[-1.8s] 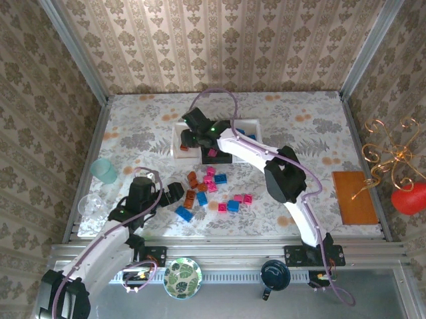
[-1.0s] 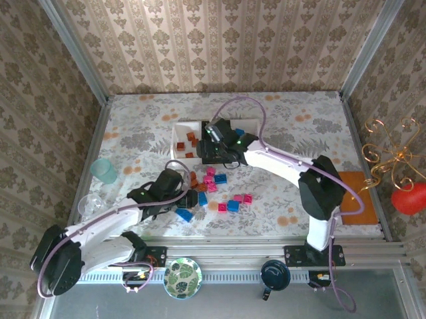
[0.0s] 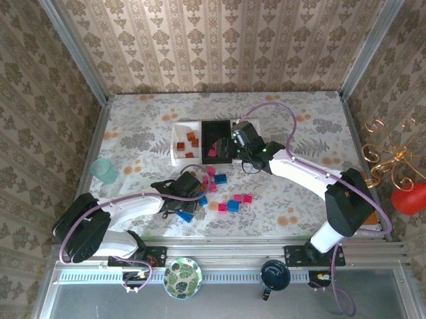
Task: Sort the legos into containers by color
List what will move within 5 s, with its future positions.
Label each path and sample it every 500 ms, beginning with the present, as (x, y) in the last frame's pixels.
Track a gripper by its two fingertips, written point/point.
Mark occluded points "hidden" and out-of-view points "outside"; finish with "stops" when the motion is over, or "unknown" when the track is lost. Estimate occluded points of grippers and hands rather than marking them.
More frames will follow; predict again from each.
long blue lego brick: (184, 214) (184, 214) (184, 214) (184, 214) (184, 214) hidden hidden (217, 158) hidden hidden (253, 149)
robot's left gripper: (185, 202)/(192, 203) (184, 173)/(191, 173) (179, 140)/(185, 139) (175, 131)/(192, 128) (152, 153)/(173, 151) (147, 165)/(169, 162) (150, 162)/(172, 159) (152, 160)/(175, 158) (159, 169)/(181, 168) (166, 172)/(187, 171) (170, 178)/(191, 178)
robot's right gripper: (220, 146)/(236, 148) (224, 149)/(239, 150) (227, 162)/(243, 164) (198, 187)/(213, 181) (179, 217)/(191, 204) (183, 220)/(191, 209) (193, 212)/(197, 207) (227, 155)/(233, 153) (239, 129)/(252, 131) (230, 137)/(246, 137) (223, 189)/(239, 183)

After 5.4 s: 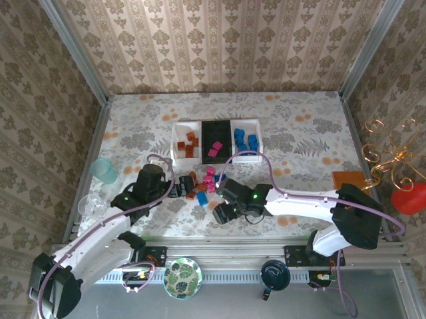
robot's right gripper: (218, 215)/(232, 207) (215, 214)/(229, 206) (216, 213)/(228, 206) (215, 213)/(224, 207) (216, 203)/(223, 198) (212, 145)/(219, 143) (207, 139)/(221, 137) (215, 168)/(231, 163) (231, 188)/(247, 183) (233, 184)/(246, 181) (230, 189)/(243, 186)

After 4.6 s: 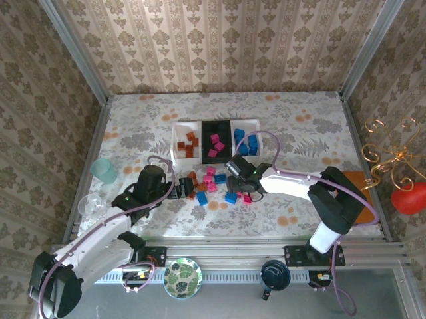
blue lego brick: (231, 197) (234, 201) (237, 204) stops
pink lego brick: (238, 193) hidden hidden hidden hidden hidden hidden hidden (211, 146) stops
robot's left gripper: (170, 183)/(190, 182) (170, 184)/(190, 183) (170, 185)/(190, 183) (169, 185)/(190, 184) (169, 185)/(189, 183) (168, 185)/(188, 183) (169, 186)/(188, 184) (180, 191)/(194, 191) (184, 186)/(198, 187) (182, 193)/(193, 194) (172, 194)/(189, 194)
robot's right gripper: (232, 185)/(246, 182) (232, 190)/(244, 186) (243, 190)/(254, 187) (239, 187)/(253, 184) (240, 184)/(248, 182) (208, 142)/(216, 140) (205, 129)/(220, 128) (214, 146)/(229, 144) (221, 154)/(236, 153) stops

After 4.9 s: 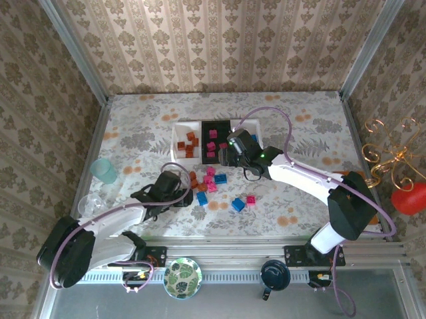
blue lego brick: (202, 198) (202, 198) (202, 198) (202, 198) (202, 198) hidden hidden hidden hidden hidden (241, 141)
robot's left gripper: (172, 194)/(189, 194) (174, 193)/(183, 193) (179, 151)/(187, 150) (179, 135)/(194, 133) (169, 143)/(191, 141) (154, 169)/(176, 164) (156, 172)/(177, 168) (160, 175)/(181, 171) (165, 177)/(186, 175) (167, 178)/(188, 176) (169, 181)/(189, 179)
robot's right gripper: (224, 155)/(239, 154) (226, 157)/(241, 155) (230, 160)/(245, 159) (232, 170)/(247, 168) (201, 200)/(216, 193) (198, 202)/(210, 196) (203, 205)/(208, 201) (230, 160)/(237, 159) (236, 137)/(248, 137) (230, 157)/(246, 155) (227, 207)/(241, 199)

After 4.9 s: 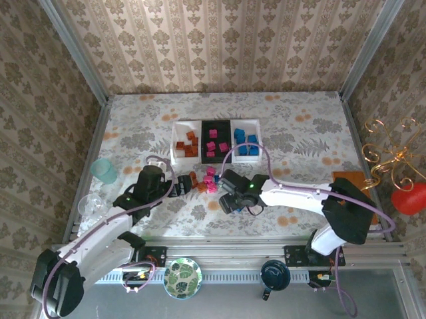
blue lego brick: (238, 205) hidden hidden hidden hidden hidden (240, 144) (240, 144) hidden hidden hidden
pink lego brick: hidden hidden (252, 199) (252, 199) (252, 199) hidden hidden hidden hidden hidden (216, 141)
robot's left gripper: (168, 181)/(189, 179) (168, 182)/(189, 180) (169, 182)/(189, 180) (170, 183)/(190, 181) (170, 183)/(191, 181) (172, 183)/(192, 181) (173, 183)/(193, 181) (173, 183)/(193, 181) (172, 184)/(191, 183) (174, 186)/(192, 184) (181, 176)/(196, 175)
robot's right gripper: (227, 204)/(241, 196) (232, 208)/(241, 203) (232, 182)/(239, 180) (242, 132)/(249, 132) (238, 139)/(254, 138) (243, 191)/(260, 188) (247, 202)/(257, 200) (226, 176)/(233, 174) (214, 140)/(221, 139) (213, 137)/(228, 136) (220, 157)/(236, 155)

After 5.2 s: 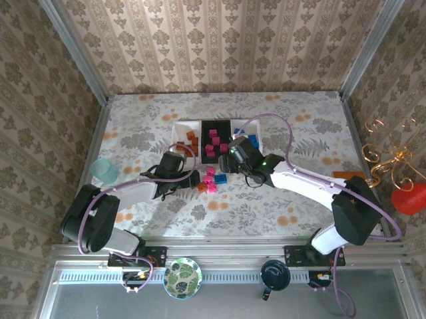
orange lego brick: hidden hidden hidden (188, 176) hidden hidden hidden hidden (182, 136) stops
orange lego brick: (194, 183) (189, 185) (187, 185) (186, 185) (186, 186) (187, 189) (187, 192) stops
robot's left gripper: (183, 179)/(197, 177) (184, 178)/(196, 177) (186, 175)/(193, 175) (180, 151)/(189, 150) (184, 173)/(197, 174) (186, 174)/(192, 174) (186, 160)/(192, 161) (185, 140)/(190, 140) (174, 131)/(190, 129) (155, 170)/(174, 166) (152, 177)/(172, 172)
robot's right gripper: (224, 161)/(240, 159) (226, 161)/(242, 159) (226, 162)/(243, 160) (227, 162)/(244, 160) (230, 166)/(246, 164) (231, 164)/(248, 162) (231, 164)/(248, 163) (228, 170)/(244, 167) (206, 191)/(220, 183) (198, 181)/(213, 175) (201, 179)/(213, 176)

